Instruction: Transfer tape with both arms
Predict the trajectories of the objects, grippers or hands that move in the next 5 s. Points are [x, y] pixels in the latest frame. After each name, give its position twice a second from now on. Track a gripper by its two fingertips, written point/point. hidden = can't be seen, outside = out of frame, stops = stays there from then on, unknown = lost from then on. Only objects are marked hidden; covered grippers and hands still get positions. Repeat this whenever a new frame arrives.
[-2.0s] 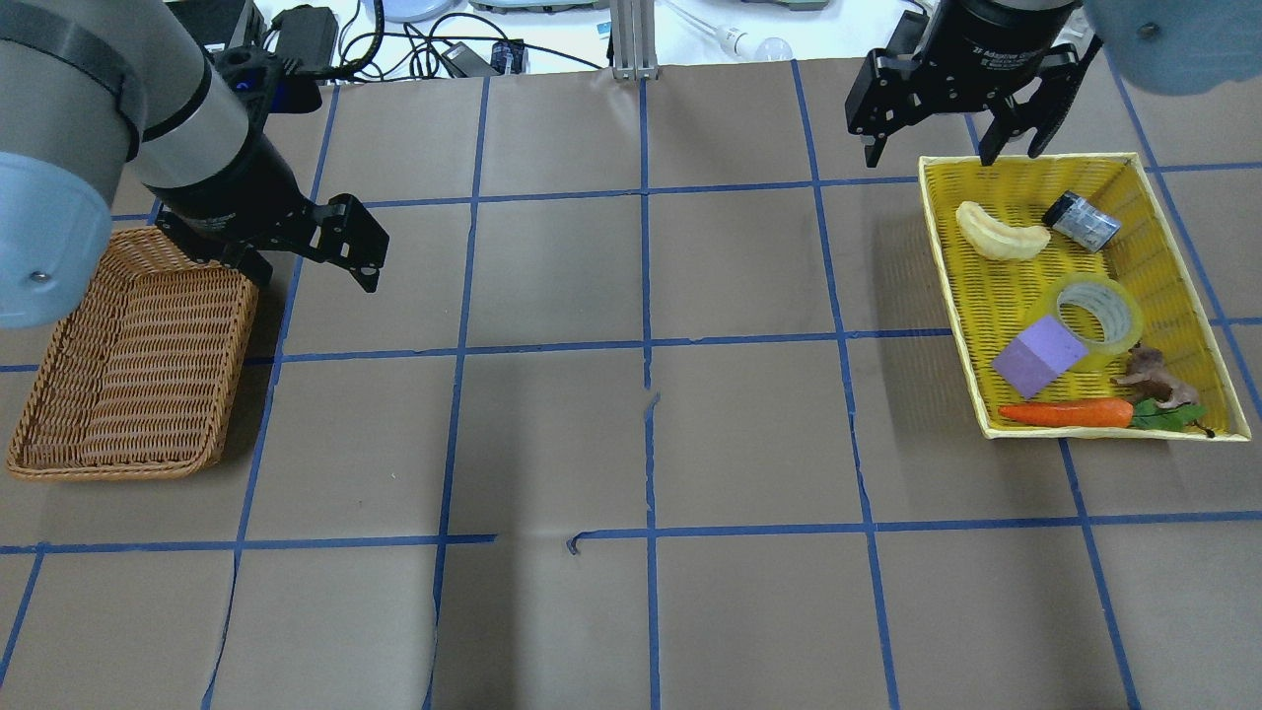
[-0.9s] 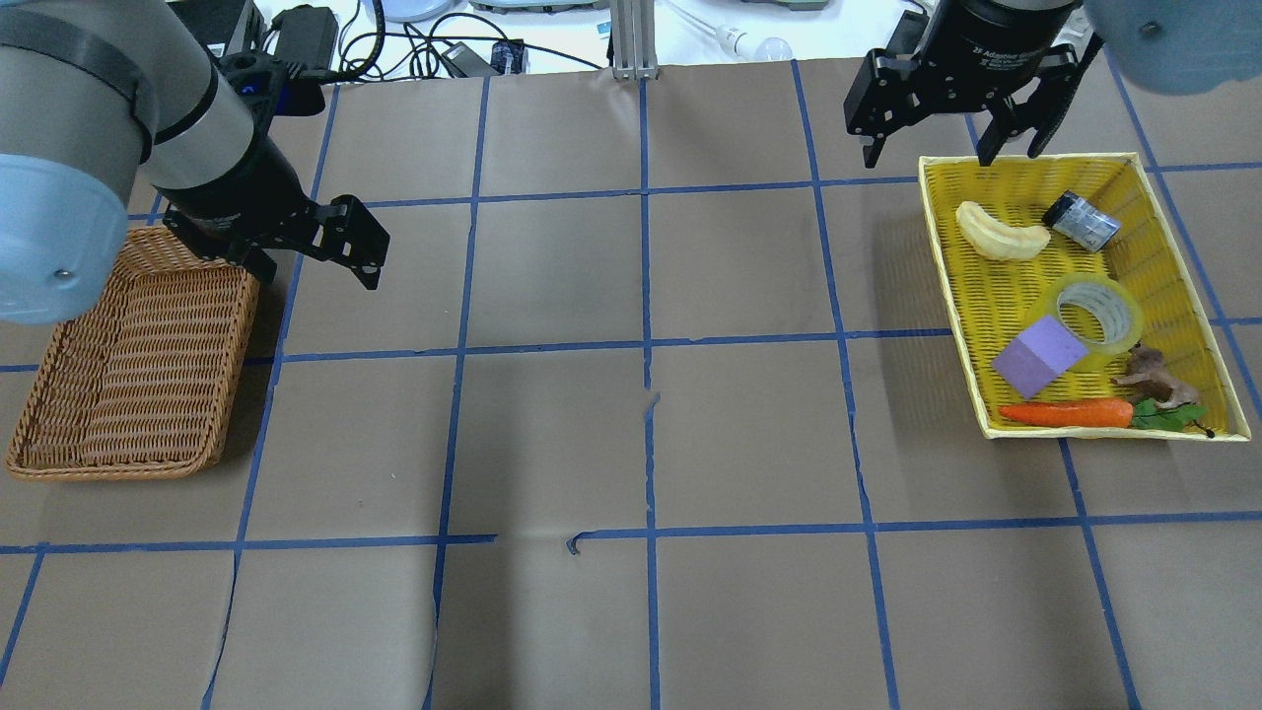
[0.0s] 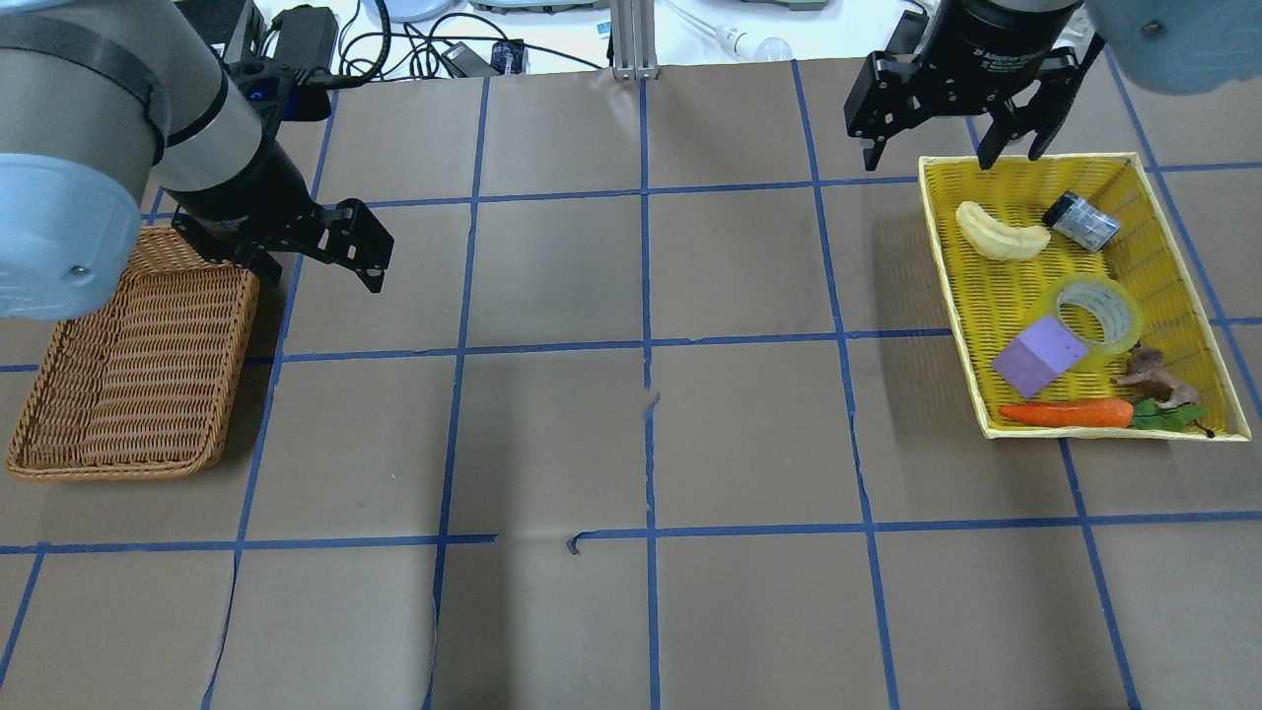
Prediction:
robot's right gripper: [872, 163]/[977, 162] [872, 164]/[977, 163] [873, 166]/[978, 165] [868, 167]/[972, 168] [867, 170]/[970, 170] [883, 166]/[986, 160] [1010, 168]/[1098, 146] [1100, 207]/[1165, 176] [1109, 265]/[1155, 230] [1086, 306]/[1128, 273] [1097, 312]/[1113, 300]

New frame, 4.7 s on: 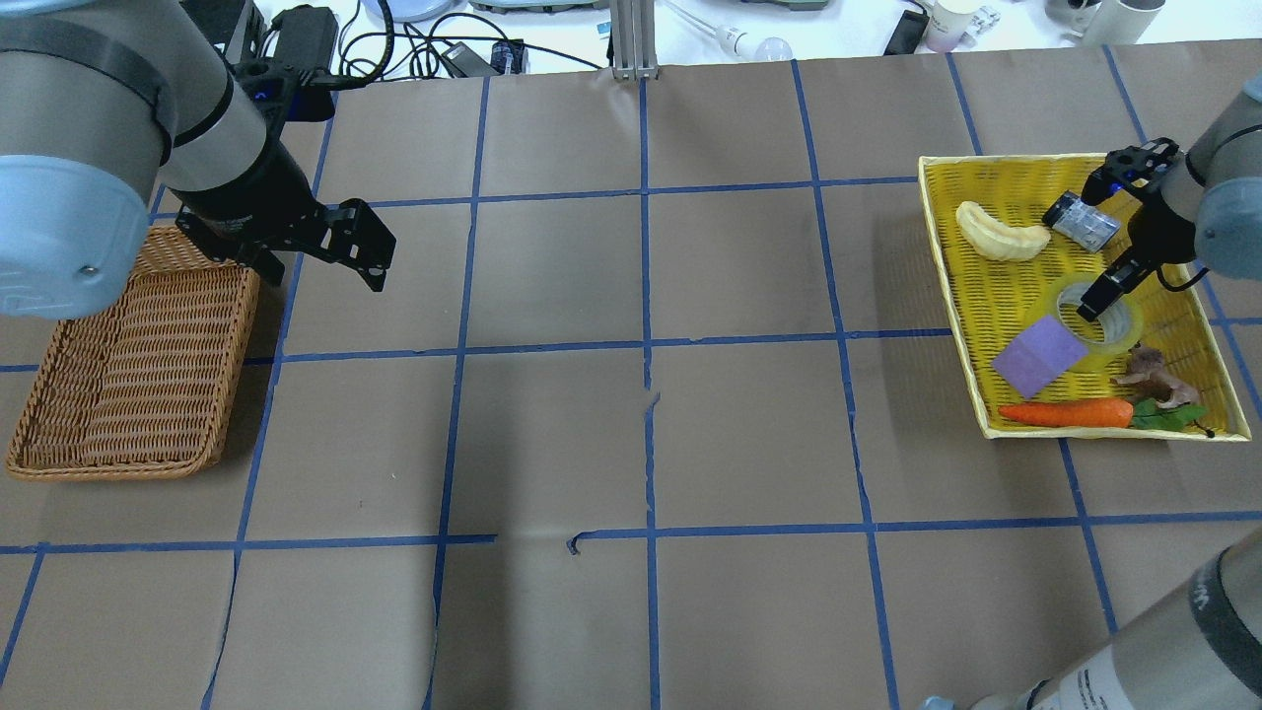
yellow tape roll: [1092, 319] [1096, 277] [1099, 235] [990, 192] [818, 183] [684, 203] [637, 231] stops
robot's left gripper: [283, 278]/[377, 282] [283, 278]/[377, 282] [283, 278]/[377, 281] [283, 278]/[376, 281] [284, 278]/[377, 281] [283, 278]/[377, 281] [285, 274]/[378, 277] [294, 261]/[384, 263] [326, 220]/[410, 218] [420, 186]/[493, 177] [515, 190]/[579, 181]
robot's right gripper: [1086, 313]/[1122, 285] [1106, 304]/[1116, 296] [1136, 232]/[1148, 224] [1021, 176]/[1036, 170] [835, 166]/[851, 164] [714, 202]/[729, 203] [666, 232]/[681, 234] [644, 228]/[686, 235] [656, 195]/[721, 200] [744, 166]/[830, 173] [815, 201]/[914, 206]

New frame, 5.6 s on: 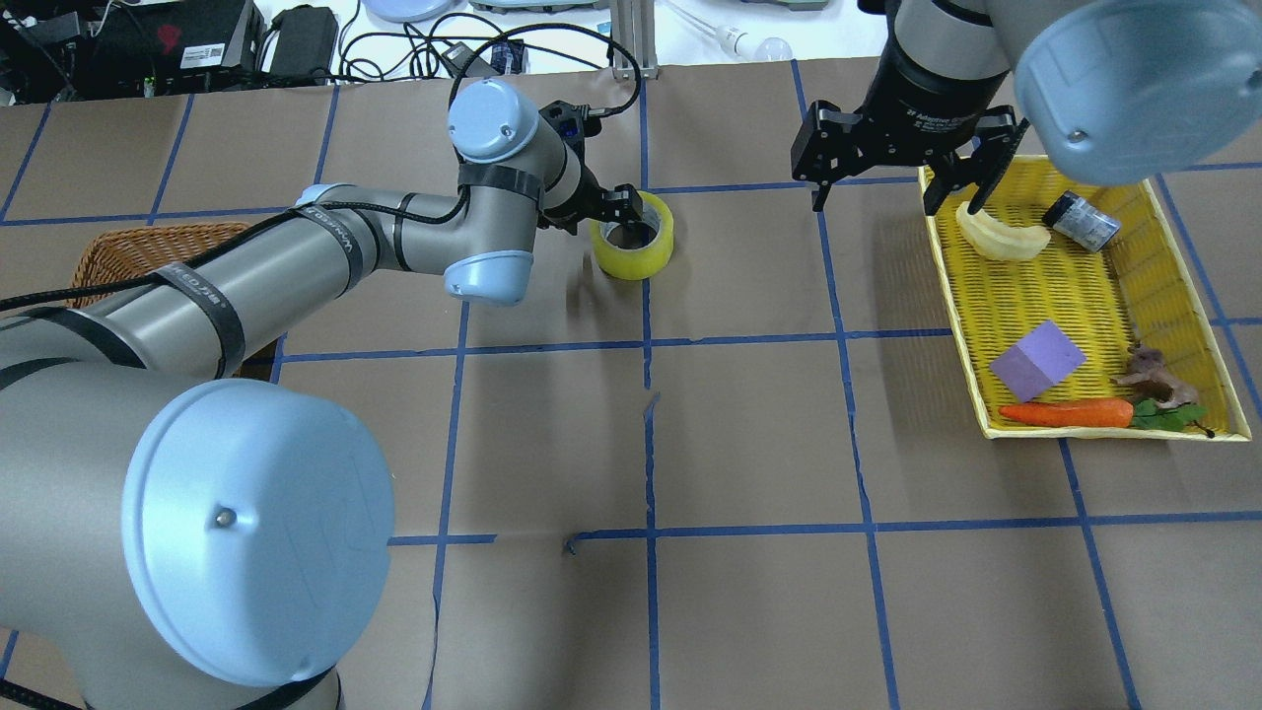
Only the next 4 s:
yellow tape roll: [633, 235] [628, 220] [572, 187] [374, 131] [184, 222] [111, 316] [136, 359] [146, 367] [146, 367]
robot's left gripper: [573, 226]/[626, 221] [595, 239]/[610, 238] [542, 182]/[558, 181] [321, 126]/[338, 124] [110, 223]/[126, 222] [61, 327]/[75, 326] [76, 340]/[97, 339] [13, 310]/[87, 302] [72, 226]/[165, 212]
robot's right gripper: [821, 202]/[923, 207] [846, 161]/[951, 168] [866, 146]/[970, 156] stops

